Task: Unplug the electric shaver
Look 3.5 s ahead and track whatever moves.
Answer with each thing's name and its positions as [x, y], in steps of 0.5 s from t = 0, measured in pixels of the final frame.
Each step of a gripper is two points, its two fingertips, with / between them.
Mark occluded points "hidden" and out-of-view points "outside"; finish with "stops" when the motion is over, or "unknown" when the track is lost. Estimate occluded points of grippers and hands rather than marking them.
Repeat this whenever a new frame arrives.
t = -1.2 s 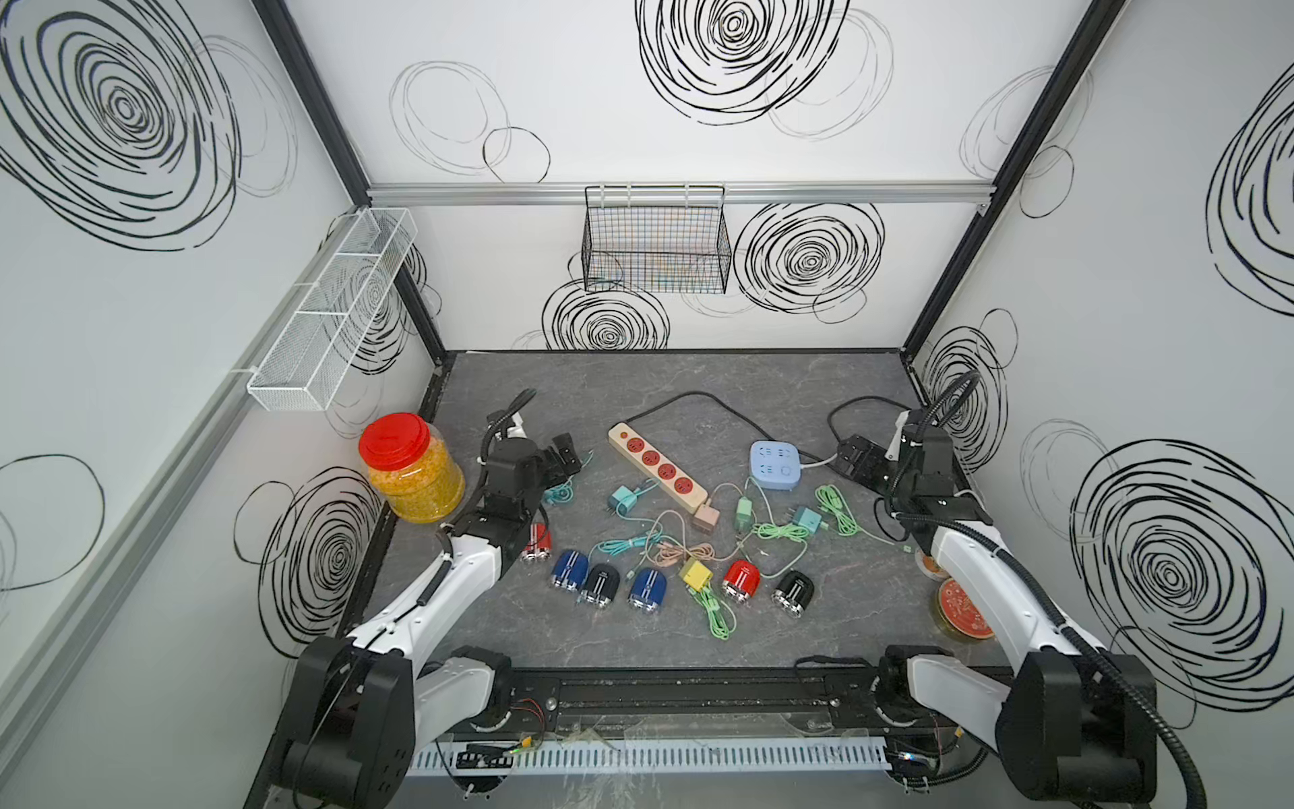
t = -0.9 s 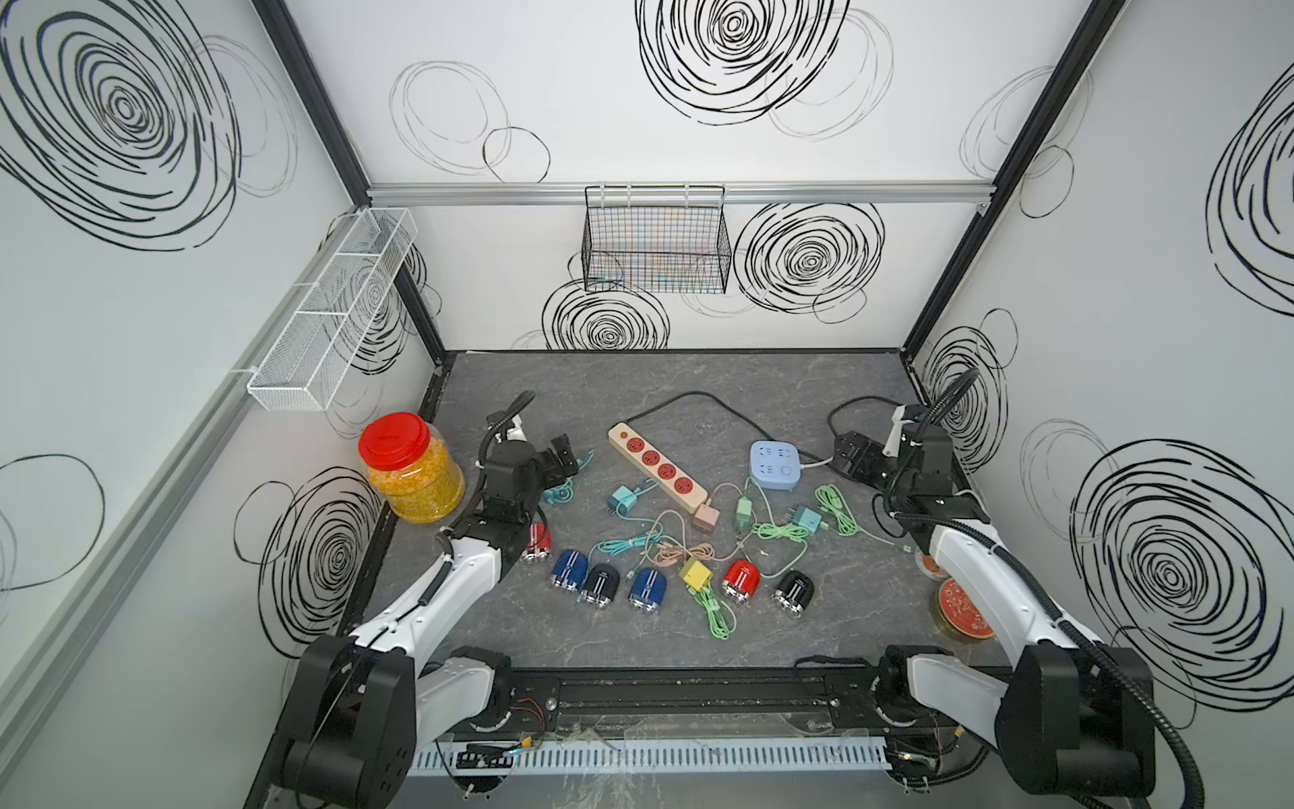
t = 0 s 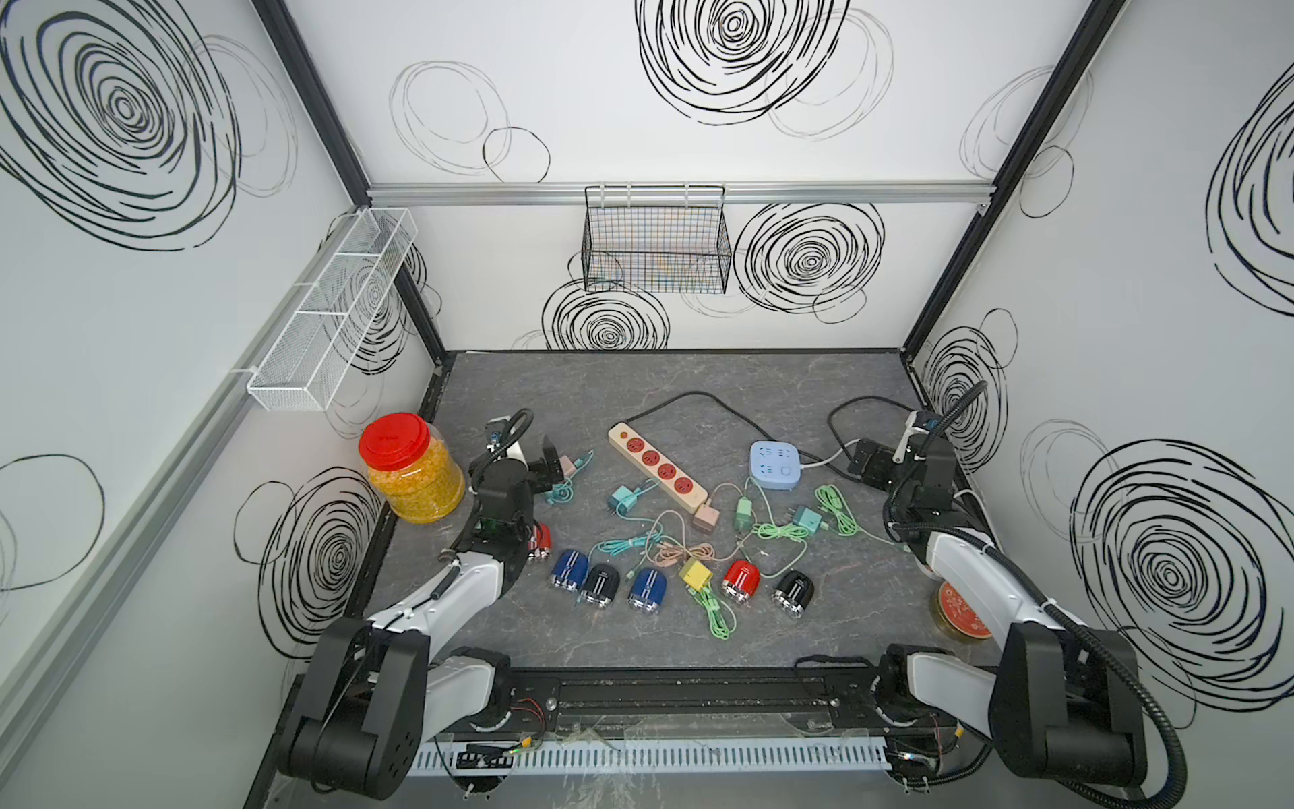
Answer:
right gripper: [847, 471]/[861, 441] [847, 477]/[860, 446] [848, 481]/[860, 451] [849, 485]/[861, 455] [843, 487]/[855, 459] [829, 491]/[839, 461] stops

